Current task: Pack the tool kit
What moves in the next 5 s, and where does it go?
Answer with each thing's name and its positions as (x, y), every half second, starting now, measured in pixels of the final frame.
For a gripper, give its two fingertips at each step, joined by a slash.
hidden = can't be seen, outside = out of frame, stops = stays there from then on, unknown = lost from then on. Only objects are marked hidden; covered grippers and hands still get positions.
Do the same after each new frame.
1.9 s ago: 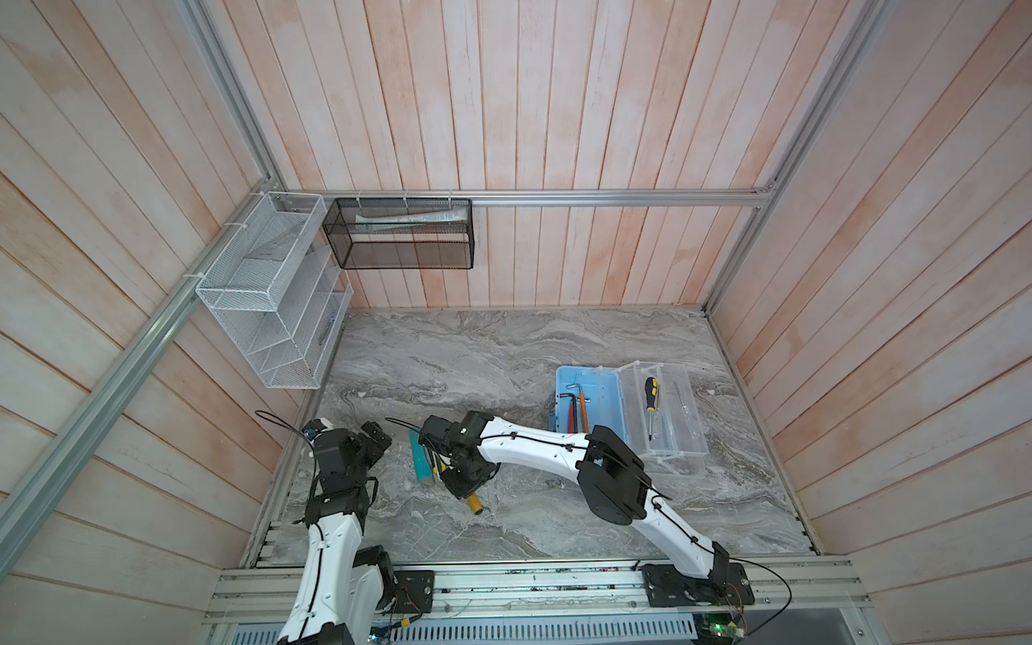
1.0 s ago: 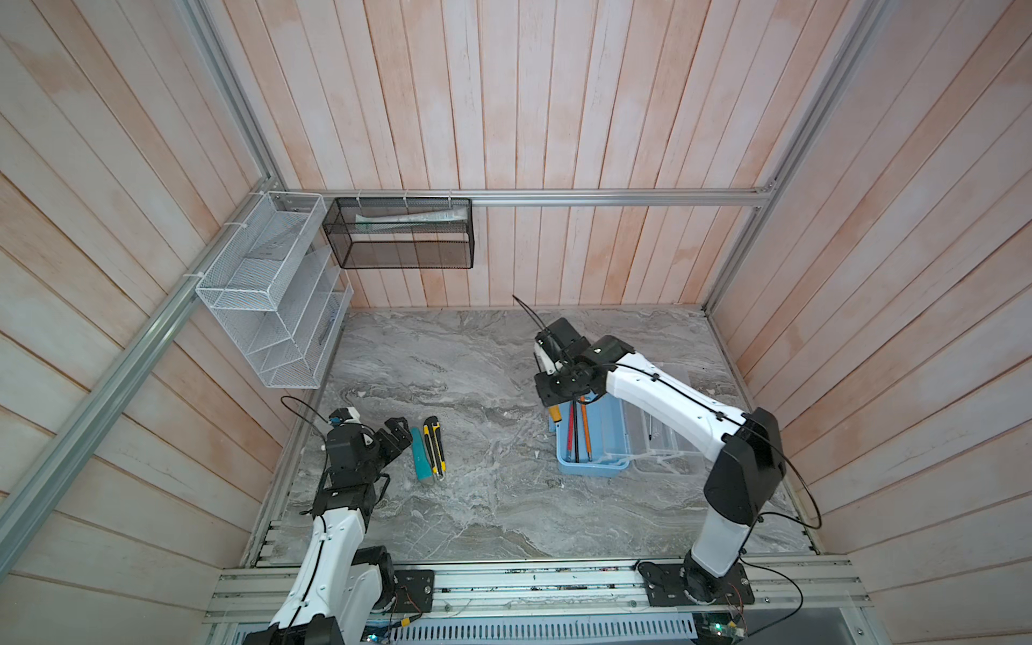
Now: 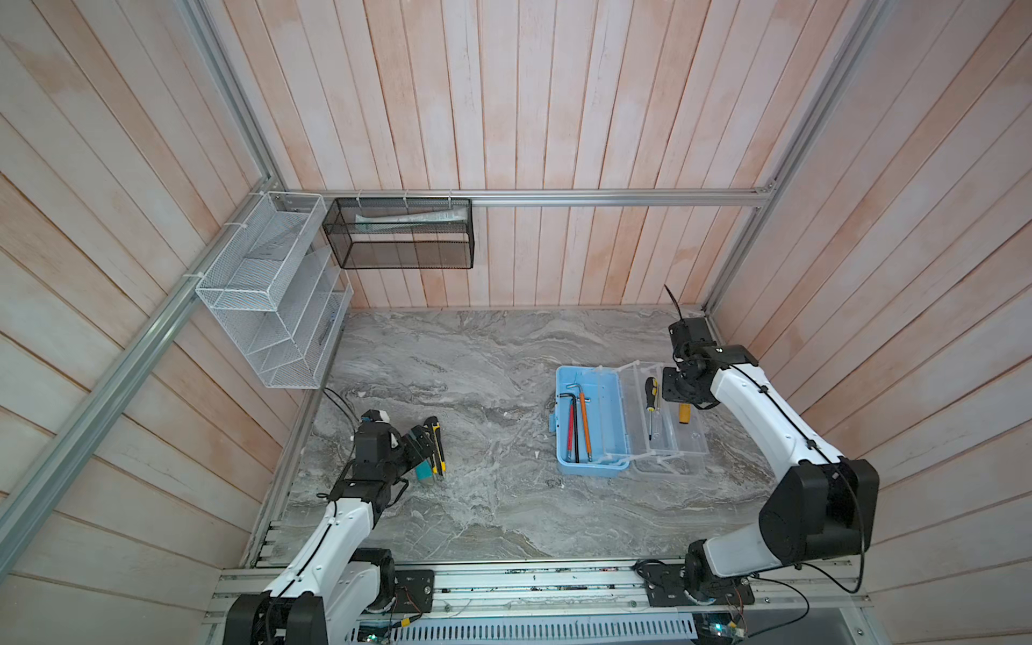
yellow and black utility knife: (434, 447) (434, 447) (437, 446) (439, 445) (439, 445) (441, 445) (443, 444) (450, 437) (461, 422) (553, 371) (608, 400)
robot's left gripper: (401, 453)/(431, 432) (408, 458)/(436, 436) (417, 464)/(446, 441) (407, 455)/(438, 432) (366, 458)/(398, 430) (369, 463)/(400, 434) (369, 463)/(400, 435) (369, 463)/(401, 435) (378, 463)/(410, 437) (397, 457)/(426, 433) (409, 456)/(437, 434)
robot's right gripper: (683, 394)/(685, 394) (674, 404)/(681, 404) (645, 377)/(656, 376) (538, 387)/(552, 381) (442, 433)/(455, 420) (429, 448)/(442, 434) (433, 449)/(445, 436) (432, 446)/(439, 438) (452, 422)/(461, 416) (544, 366)/(555, 363) (601, 387)/(613, 387)

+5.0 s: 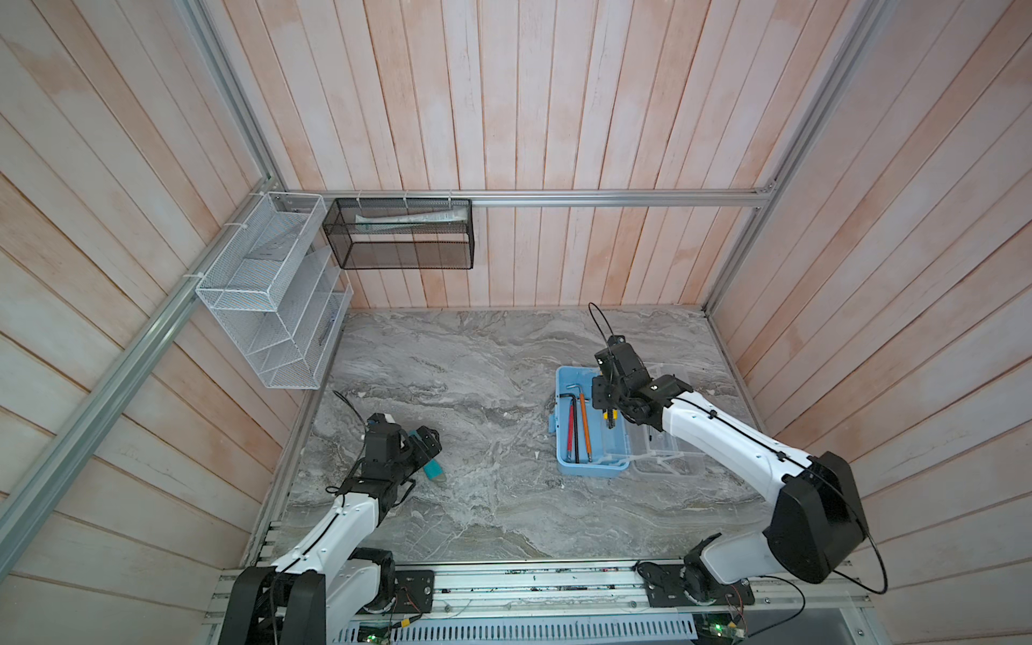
teal utility knife: (427, 453) (427, 453) (427, 453) (427, 453) (427, 453) (427, 453) (421, 456) (405, 464) (399, 466) stops
robot's left gripper: (409, 456)/(437, 434) (419, 456)/(447, 435) (411, 452)/(441, 431) (369, 451)/(399, 422) (344, 459)/(374, 426) (341, 460)/(370, 426) (341, 461)/(371, 427) (347, 458)/(377, 427) (341, 466)/(369, 431) (332, 470)/(354, 432) (334, 468)/(356, 431)
robot's right gripper: (601, 387)/(613, 387) (605, 405)/(618, 405) (588, 390)/(608, 388) (464, 426)/(481, 413) (416, 455)/(431, 439) (422, 463)/(438, 446) (425, 466)/(434, 455) (431, 447)/(438, 441) (427, 469)/(437, 452) (409, 482)/(417, 460) (416, 482)/(422, 466)

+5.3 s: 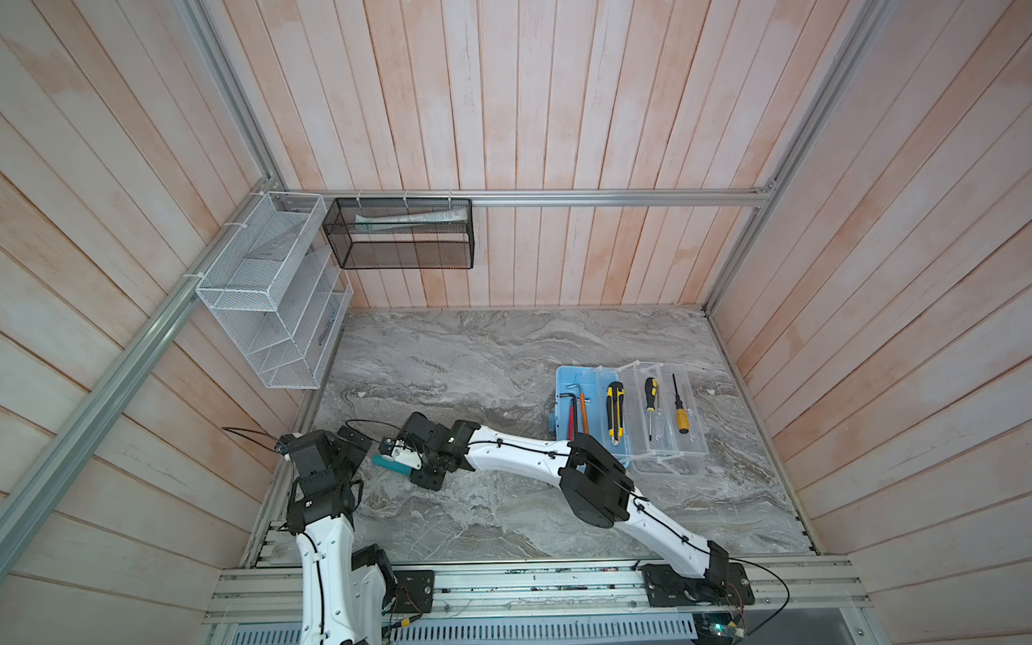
orange-handled screwdriver: (681, 405) (681, 405) (681, 405) (681, 405) (681, 405) (681, 405) (681, 405) (681, 405) (667, 405) (635, 404) (616, 403)
yellow and black utility knife: (614, 411) (614, 411) (614, 411) (614, 411) (614, 411) (614, 411) (614, 411) (614, 411) (602, 410) (574, 410) (560, 411)
teal utility knife: (397, 466) (409, 444) (462, 395) (506, 364) hidden hidden hidden (634, 413) (620, 413) (592, 413) (577, 413)
blue toolbox with clear lid: (627, 418) (627, 418) (627, 418) (627, 418) (627, 418) (627, 418) (627, 418) (627, 418) (613, 418) (585, 418) (571, 419)
robot's left gripper: (334, 469)/(357, 432) (340, 465)/(363, 429) (357, 456)/(382, 424) (431, 429)/(464, 412) (487, 414)/(519, 406) (514, 408)/(545, 404) (529, 405)/(561, 405) (531, 400)/(566, 402) (521, 398)/(556, 404) (476, 410)/(513, 413) (460, 388)/(496, 385)
robot's right gripper: (417, 479)/(421, 467) (426, 467)/(432, 457) (460, 418)/(468, 410) (558, 388)/(569, 386) (609, 415)/(621, 415) (623, 424)/(635, 426) (618, 412)/(637, 415) (648, 374)/(669, 381) (669, 365)/(691, 373) (677, 374)/(695, 383) (660, 411)/(665, 415)

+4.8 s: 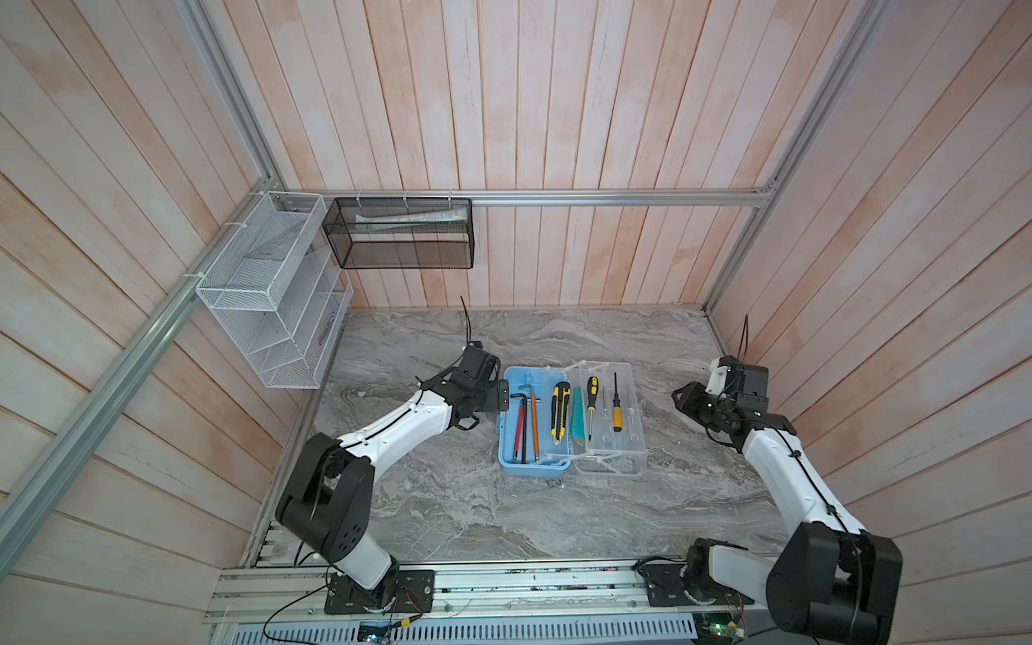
orange-handled screwdriver: (616, 403) (616, 403) (615, 403) (611, 401) (593, 397) (566, 395) hidden hidden hidden hidden hidden
yellow and black utility knife: (560, 411) (560, 411) (559, 411) (555, 410) (543, 411) (524, 413) hidden hidden hidden hidden hidden
teal utility knife: (577, 413) (577, 413) (576, 413) (572, 412) (556, 412) (532, 413) hidden hidden hidden hidden hidden
blue toolbox with clear lid: (571, 419) (571, 419) (570, 419) (568, 418) (563, 415) (555, 411) (533, 420) stops
robot's left gripper: (465, 393)/(503, 394) (474, 415)/(483, 414) (496, 412)/(497, 412) (499, 412)/(499, 412) (499, 411)/(499, 411) (498, 415)/(498, 415) (486, 408)/(487, 408) (482, 397)/(503, 397) (520, 418)/(532, 420) (507, 411)/(523, 411) (504, 422)/(522, 423)
robot's right gripper: (674, 394)/(685, 401) (651, 418)/(651, 418) (632, 422)/(632, 422) (632, 419)/(632, 419) (634, 405)/(634, 405) (595, 381)/(595, 381) (532, 380)/(534, 380) (551, 366)/(562, 364) (558, 389)/(571, 387) stops

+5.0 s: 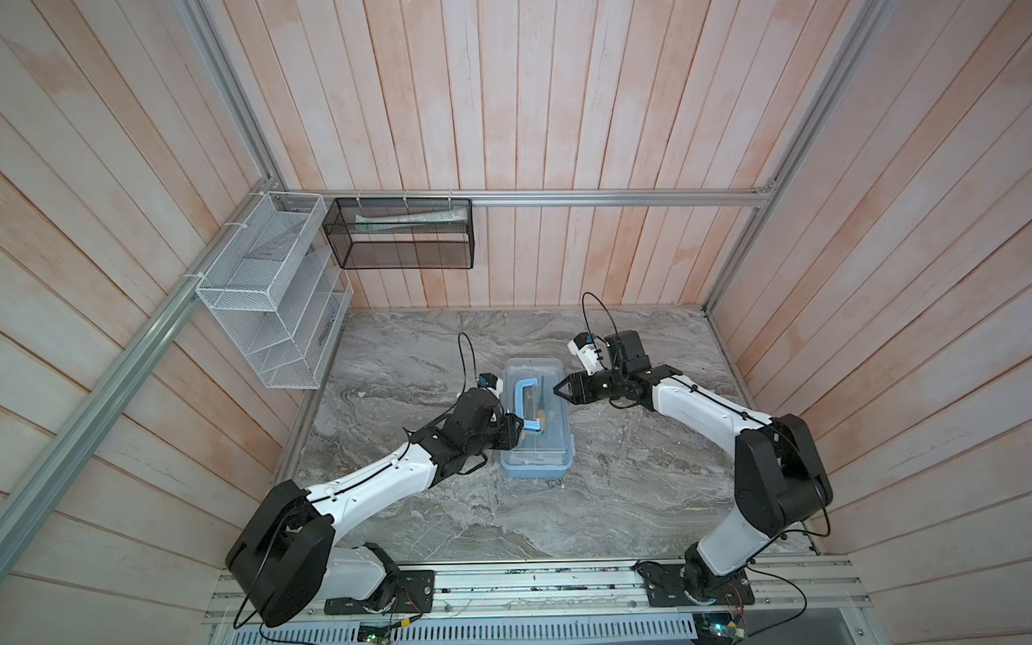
robot's left gripper: (506, 423)/(524, 424) (524, 434)/(547, 437) (475, 440)/(510, 444) (487, 446)/(521, 458) (488, 439)/(522, 450) (479, 435)/(515, 441) (479, 425)/(498, 424) (498, 427)/(513, 423) (503, 425)/(514, 422) stops

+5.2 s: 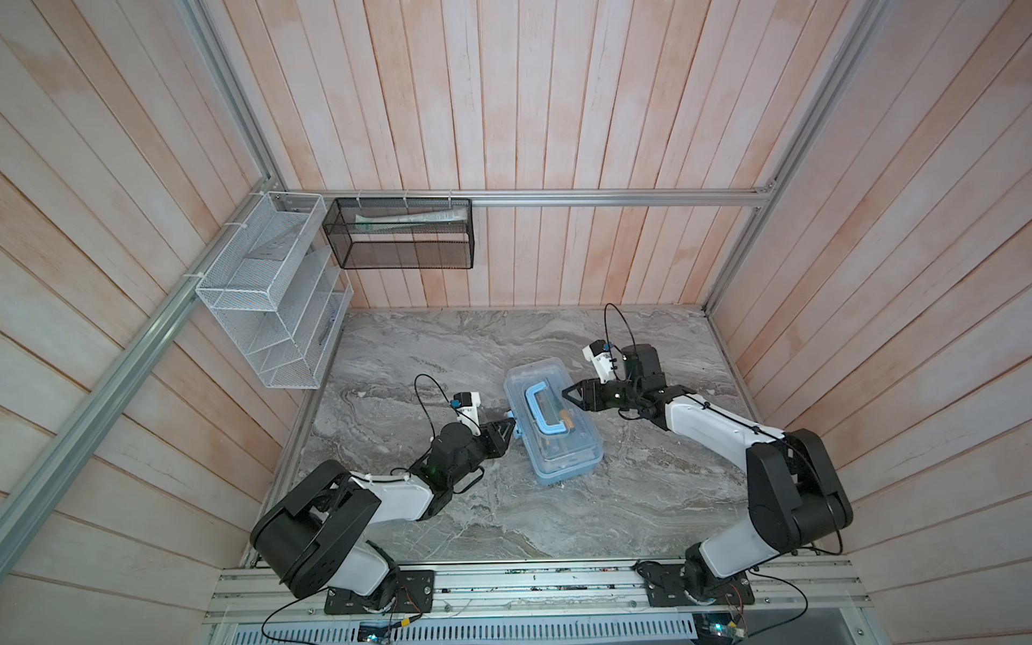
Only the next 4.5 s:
robot's left gripper: (507, 423)/(514, 421) (509, 426)/(517, 425) (512, 426)/(519, 425) (517, 426)/(521, 425) (520, 424)/(523, 424) (505, 422)/(506, 422) (512, 429)/(513, 429) (513, 430)/(513, 430) (519, 426)/(519, 426) (396, 386)/(426, 378)
robot's right gripper: (563, 394)/(574, 392) (563, 393)/(574, 392) (563, 393)/(573, 392) (563, 393)/(573, 392) (563, 393)/(573, 392) (563, 393)/(573, 391) (563, 393)/(573, 391) (562, 393)/(573, 391) (565, 389)/(576, 388) (647, 358)/(669, 363)

